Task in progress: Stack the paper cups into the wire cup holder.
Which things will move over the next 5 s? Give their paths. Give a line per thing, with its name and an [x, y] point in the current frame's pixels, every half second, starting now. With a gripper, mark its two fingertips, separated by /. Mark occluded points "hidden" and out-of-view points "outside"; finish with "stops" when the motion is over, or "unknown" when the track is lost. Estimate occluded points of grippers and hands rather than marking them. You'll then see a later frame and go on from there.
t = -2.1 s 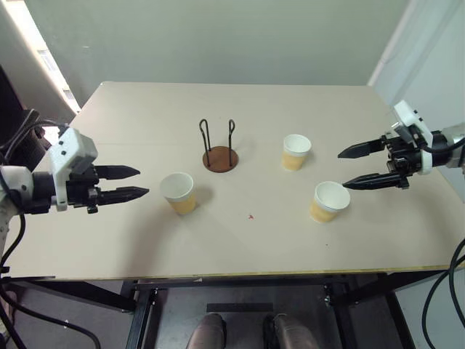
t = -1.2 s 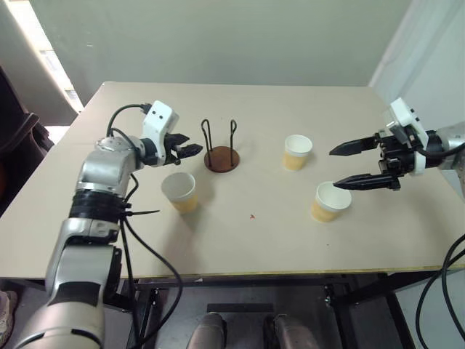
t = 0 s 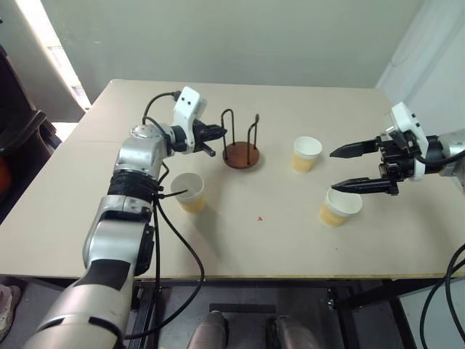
wire cup holder with wooden base: [240, 143] [265, 192] [272, 215] [271, 209] [270, 208] [268, 208] [265, 206] stops
white and yellow paper cup: [340, 205] [340, 205] [340, 205] [342, 205] [342, 205] [340, 204] [333, 200] [303, 164] [275, 178] [268, 196] [264, 203]
white and yellow paper cup: [306, 155] [306, 155] [306, 155] [306, 155] [306, 155] [304, 154] [301, 153] [297, 152] stops
white and yellow paper cup: [190, 193] [191, 193] [191, 193] [191, 193] [190, 194] [188, 195] [185, 194] [181, 195] stops
left gripper: [225, 129]/[226, 132] [250, 172]/[251, 176] [258, 192]/[259, 196] [256, 184]/[256, 193] [243, 169]/[241, 192] [222, 161]/[220, 189] [209, 172]/[208, 203] [209, 177]/[209, 208] [212, 180]/[212, 211] [215, 173]/[217, 204] [223, 151]/[229, 179]
right gripper: [330, 156]/[331, 187] [324, 160]/[328, 192] [325, 172]/[330, 207] [323, 183]/[329, 218] [331, 184]/[333, 216] [338, 191]/[338, 216] [337, 196]/[334, 206] [313, 166]/[310, 174] [282, 175]/[285, 184] [280, 158]/[286, 174] [290, 134]/[294, 155]

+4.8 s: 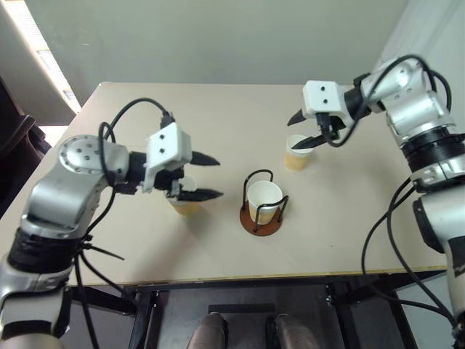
white and yellow paper cup: [297, 152] [296, 153] [298, 151] [274, 158] [269, 169] [262, 190] [257, 198] [256, 200] [256, 200] [263, 200] [262, 199]
white and yellow paper cup: [182, 195] [178, 197] [179, 195] [178, 196] [177, 195] [177, 194] [173, 196] [172, 197] [172, 198] [192, 162] [252, 159]
left gripper: [220, 164]/[223, 194] [227, 132]/[238, 157] [224, 135]/[235, 161] [219, 143]/[227, 169] [222, 153]/[229, 180] [219, 155]/[226, 182] [189, 163]/[193, 191] [176, 187]/[175, 213] [173, 202]/[173, 214] [188, 167]/[192, 175] [243, 162]/[246, 173]
right gripper: [287, 125]/[291, 148] [294, 147]/[297, 165] [297, 152]/[298, 159] [289, 158]/[282, 174] [282, 171]/[277, 185] [274, 183]/[283, 197] [246, 133]/[257, 171] [238, 132]/[243, 172] [243, 131]/[244, 170] [291, 148]/[299, 187] [329, 152]/[335, 191]

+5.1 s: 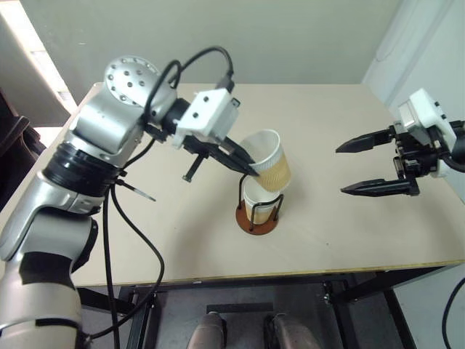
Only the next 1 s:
white and yellow paper cup: [266, 161] [262, 174] [266, 193]
left gripper: [255, 163]/[259, 175] [253, 177]/[254, 187] [266, 180]/[252, 198]

